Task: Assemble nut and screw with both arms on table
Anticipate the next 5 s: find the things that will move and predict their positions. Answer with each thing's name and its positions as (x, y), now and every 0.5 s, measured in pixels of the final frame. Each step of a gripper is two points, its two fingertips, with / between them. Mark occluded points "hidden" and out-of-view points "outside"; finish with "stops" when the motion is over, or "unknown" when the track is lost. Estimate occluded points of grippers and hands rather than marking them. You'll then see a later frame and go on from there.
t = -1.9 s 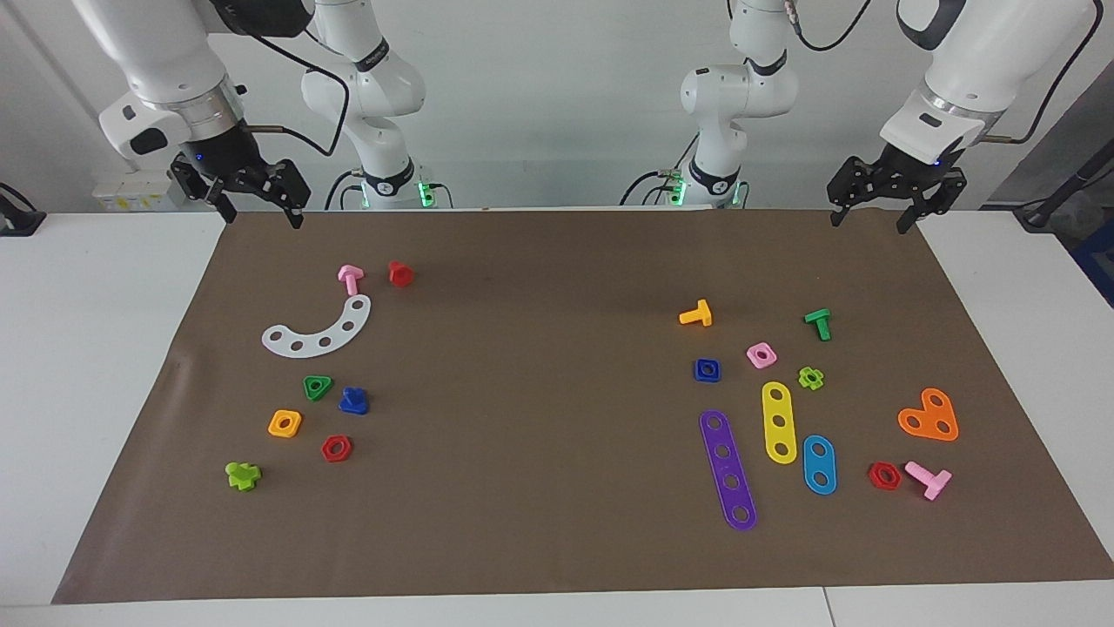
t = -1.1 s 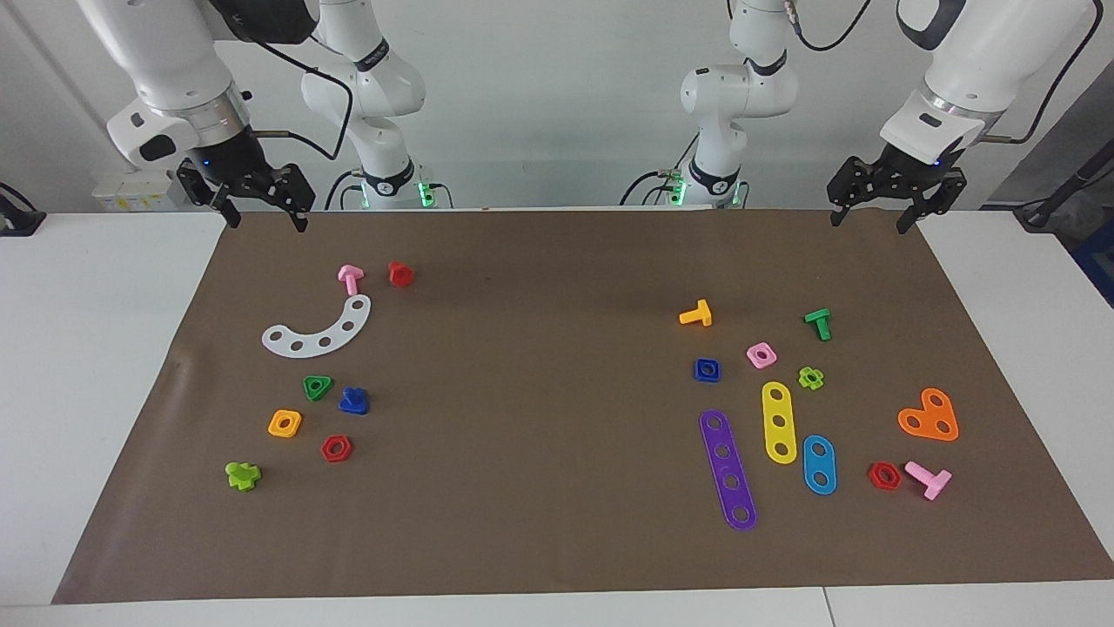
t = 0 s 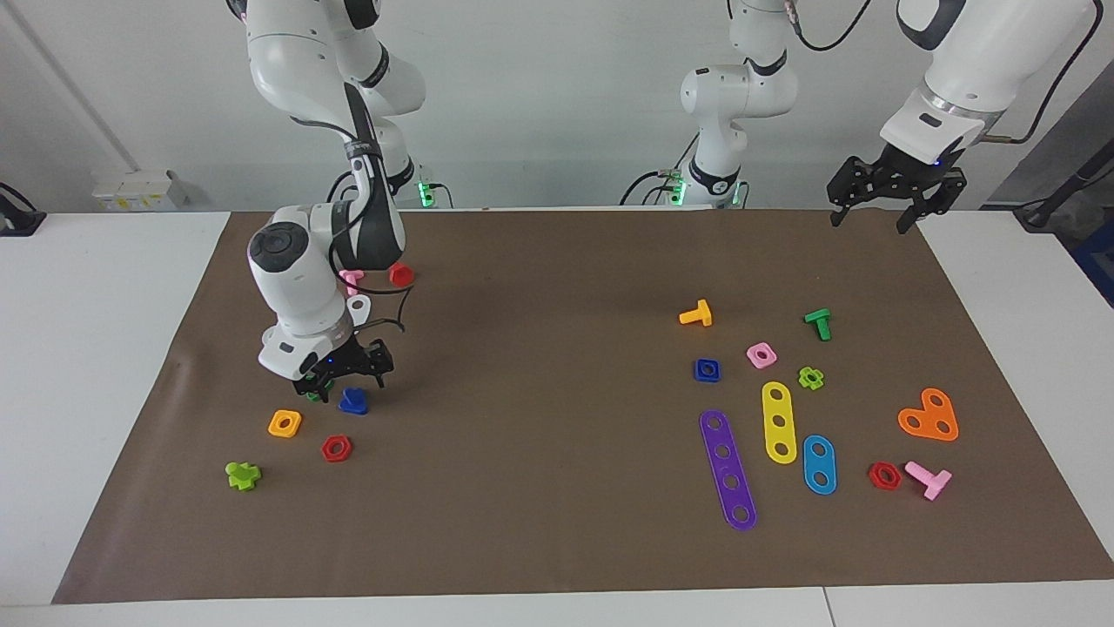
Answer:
blue screw: (353, 401) (353, 401) (353, 401) (353, 401) (353, 401) (352, 397) (396, 384) (567, 354) (578, 362) stops
robot's left gripper: (840, 221)/(902, 226) (840, 221)/(902, 226) (840, 221)/(902, 226) (840, 221)/(902, 226) (840, 221)/(902, 226) (840, 221)/(902, 226) (840, 221)/(902, 226) (840, 221)/(902, 226) (840, 221)/(902, 226) (837, 224)/(900, 230) (809, 239)/(871, 246)
robot's right gripper: (326, 398)/(377, 384) (340, 402)/(369, 393) (345, 405)/(364, 399) (343, 404)/(361, 399) (347, 403)/(357, 400) (344, 398)/(355, 395) (454, 369)/(465, 368) (565, 355)/(575, 354) (577, 364)/(586, 363) (570, 364)/(596, 362) (503, 353)/(556, 354)

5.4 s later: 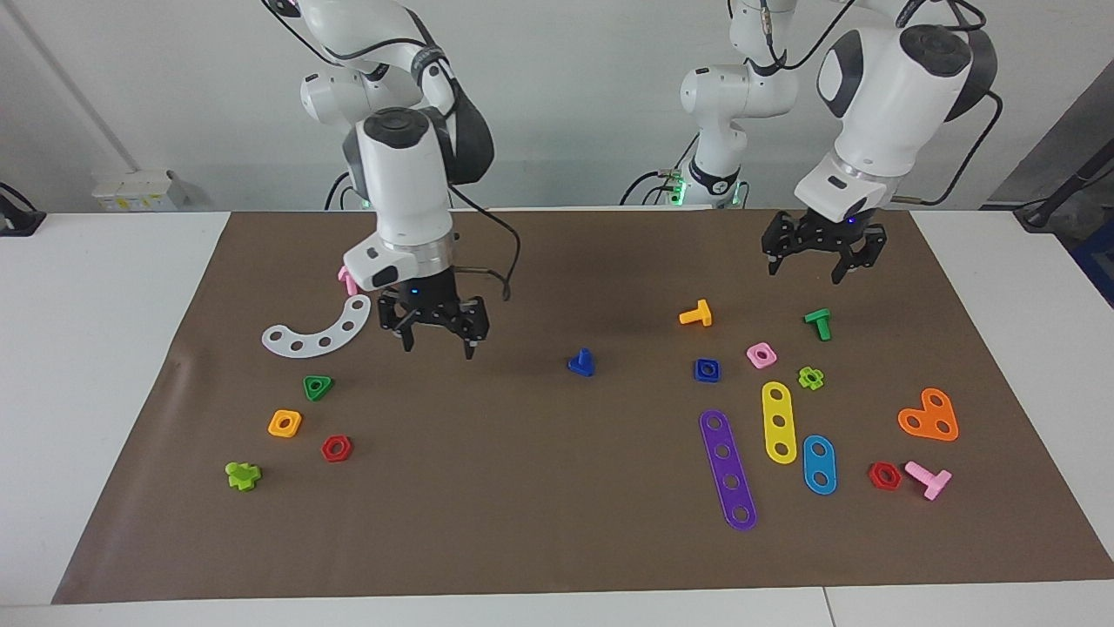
blue square nut: (707, 369) (707, 369) (707, 369) (707, 369) (707, 369) (708, 370) (694, 368) (669, 362) (628, 353) (596, 349) (589, 354)
robot's left gripper: (776, 272)/(835, 279) (736, 322)/(789, 329) (712, 348)/(761, 356) (694, 369)/(738, 376) (692, 370)/(731, 376) (699, 372)/(722, 376) (701, 373)/(724, 376) (653, 365)/(678, 366) (607, 351)/(631, 353) (583, 354)/(607, 356) (578, 359)/(602, 361)
robot's right gripper: (405, 347)/(461, 355) (292, 306)/(350, 315) (237, 227)/(299, 232) (246, 231)/(307, 236) stops

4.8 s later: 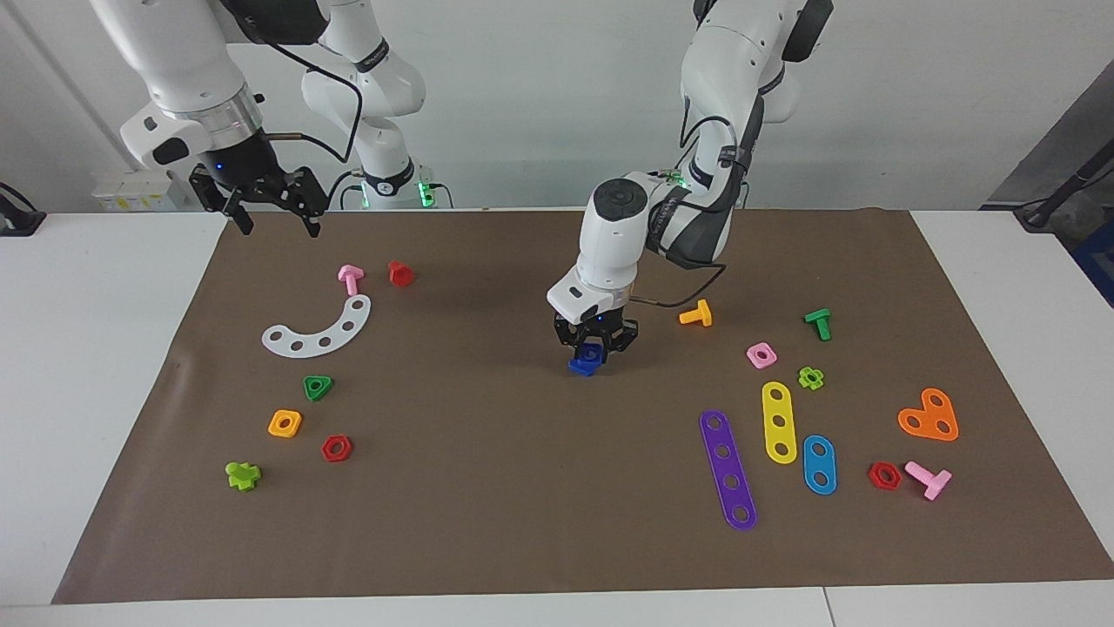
robot's left gripper: (579, 358)/(602, 360) (578, 358)/(601, 361) (578, 356)/(601, 358) (577, 354)/(600, 356) (575, 353)/(598, 355) (574, 354)/(597, 356) (561, 349)/(609, 355) (611, 328)/(663, 330) (701, 304)/(757, 306) (788, 260)/(847, 263) (838, 219)/(900, 220)

